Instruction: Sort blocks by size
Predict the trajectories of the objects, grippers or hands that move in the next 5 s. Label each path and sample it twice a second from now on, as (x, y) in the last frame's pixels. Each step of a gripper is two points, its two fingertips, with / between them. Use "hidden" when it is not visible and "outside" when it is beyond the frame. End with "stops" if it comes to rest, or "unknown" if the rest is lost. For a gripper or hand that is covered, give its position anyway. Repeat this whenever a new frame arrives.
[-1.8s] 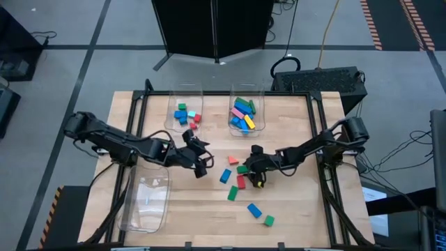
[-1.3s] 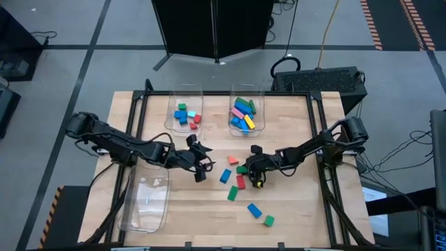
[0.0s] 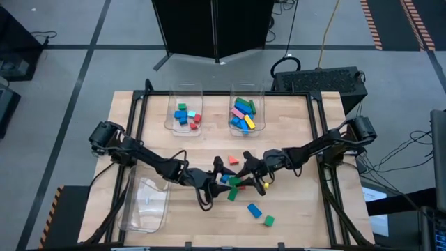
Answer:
green triangular block: (235, 181) (235, 181) (235, 181) (234, 181) (230, 178) (218, 171) (193, 175) (170, 185) hidden hidden hidden
robot's left gripper: (237, 175)/(232, 188) (237, 175)/(233, 186) (237, 176)/(233, 186) (237, 177)/(234, 187) (236, 180)/(234, 184) (229, 168)/(228, 173) (189, 163)/(190, 169) (166, 185)/(167, 191) (161, 181)/(161, 186) (151, 175)/(152, 180) (153, 177)/(155, 184)
robot's right gripper: (235, 183)/(234, 178) (235, 184)/(233, 178) (235, 184)/(233, 178) (234, 183)/(233, 178) (235, 184)/(233, 178) (234, 182)/(233, 173) (238, 172)/(239, 163) (237, 171)/(238, 162) (236, 171)/(237, 162) (231, 168)/(233, 159) (229, 167)/(231, 158)

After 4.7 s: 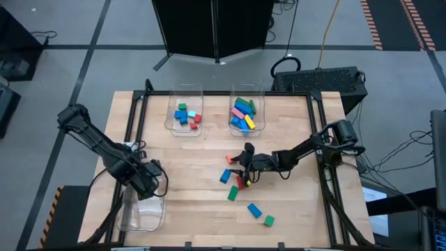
orange triangular block: (231, 160) (231, 160) (231, 160) (230, 160) (229, 164) (227, 170) (225, 176) (227, 183) stops
robot's left gripper: (150, 175)/(151, 180) (153, 175)/(155, 185) (147, 176)/(150, 186) (159, 163)/(162, 174) (176, 154)/(180, 166) (200, 164)/(199, 175) (215, 167)/(213, 178) (228, 176)/(226, 186) (229, 180)/(227, 188) (230, 182)/(228, 188) (232, 185)/(227, 195)
robot's right gripper: (229, 169)/(230, 160) (230, 166)/(232, 155) (230, 164)/(233, 151) (225, 165)/(227, 155) (226, 167)/(227, 163) (221, 176)/(221, 171) (221, 182)/(219, 176) (223, 190)/(220, 185) stops

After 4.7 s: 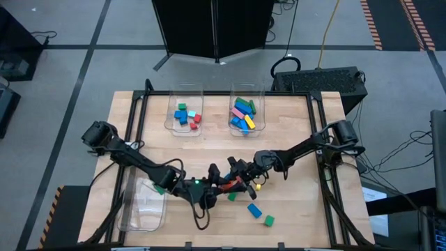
orange triangular block: (228, 186) (228, 185) (227, 185) (220, 186) (197, 185) (170, 189) hidden hidden (158, 200) stops
robot's left gripper: (231, 183)/(227, 190) (232, 184)/(227, 194) (230, 184)/(228, 190) (226, 185)/(224, 191) (204, 177)/(204, 183) (172, 184)/(173, 191) (155, 187)/(156, 194) (149, 184)/(151, 192) (149, 182)/(154, 195) (150, 179)/(154, 191) (149, 174)/(154, 187)
robot's right gripper: (223, 191)/(221, 185) (223, 190)/(220, 185) (223, 191)/(221, 185) (224, 192)/(220, 183) (224, 188)/(222, 179) (229, 196)/(226, 187) (232, 206)/(229, 196) (238, 216)/(233, 205) (235, 202)/(232, 191) (237, 195)/(235, 185) (238, 195)/(232, 186)

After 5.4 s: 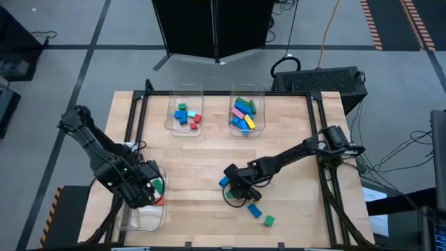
green rectangular block: (232, 192) (233, 193) (228, 193) (223, 192) (219, 193) (217, 191) (217, 191) (217, 191) (217, 189) (203, 187) (185, 186)
robot's left gripper: (152, 174)/(156, 188) (168, 170)/(171, 184) (192, 172)/(190, 188) (205, 179)/(202, 193) (216, 183)/(212, 196) (217, 187)/(214, 196) (218, 186)/(215, 193) (218, 188)/(217, 191) (218, 188)/(217, 190) (209, 185)/(209, 188) (185, 180)/(185, 183)
robot's right gripper: (238, 195)/(231, 187) (239, 193)/(236, 188) (241, 199)/(238, 194) (230, 198)/(227, 193) (222, 196)/(219, 192) (219, 194)/(216, 189) (218, 195)/(215, 190) (218, 195)/(215, 190) (218, 194)/(212, 186) (220, 192)/(215, 184) (221, 195)/(216, 187)

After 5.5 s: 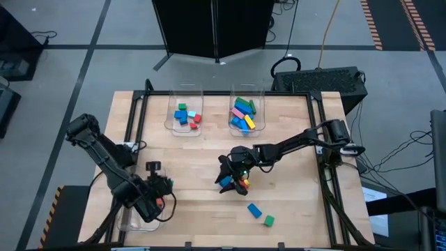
robot's left gripper: (166, 183)/(166, 186) (150, 187)/(150, 190) (142, 187)/(142, 190) (141, 184)/(143, 194) (147, 179)/(149, 190) (171, 172)/(175, 183) (188, 162)/(193, 173) (195, 163)/(201, 173) (197, 167)/(202, 178) (212, 182)/(211, 191) (218, 184)/(215, 192)
robot's right gripper: (219, 192)/(215, 183) (224, 192)/(220, 183) (233, 190)/(230, 182) (233, 187)/(230, 178) (227, 183)/(224, 174) (227, 184)/(224, 175) (228, 185)/(225, 179) (226, 187)/(223, 180) (224, 186)/(221, 181) (223, 191)/(220, 186) (221, 193)/(218, 188)

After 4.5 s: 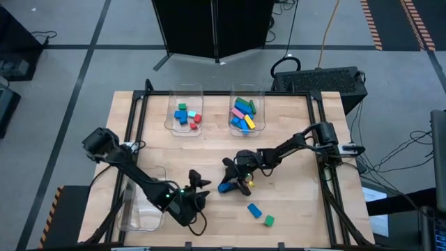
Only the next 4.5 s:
blue rectangular block: (226, 187) (223, 189) (222, 190) (221, 190) (220, 189) (214, 185) (194, 185) (173, 188) (159, 190) hidden
robot's left gripper: (211, 182)/(210, 191) (217, 184)/(215, 192) (222, 184)/(220, 193) (224, 185)/(223, 193) (224, 187)/(223, 191) (216, 180)/(217, 186) (196, 183)/(197, 189) (172, 189)/(173, 195) (152, 191)/(153, 196) (144, 191)/(147, 200)
robot's right gripper: (223, 191)/(220, 185) (221, 193)/(218, 188) (220, 193)/(217, 188) (220, 193)/(217, 188) (220, 193)/(216, 187) (219, 189)/(216, 182) (224, 180)/(223, 172) (235, 179)/(235, 171) (248, 183)/(250, 175) (246, 186)/(249, 179)

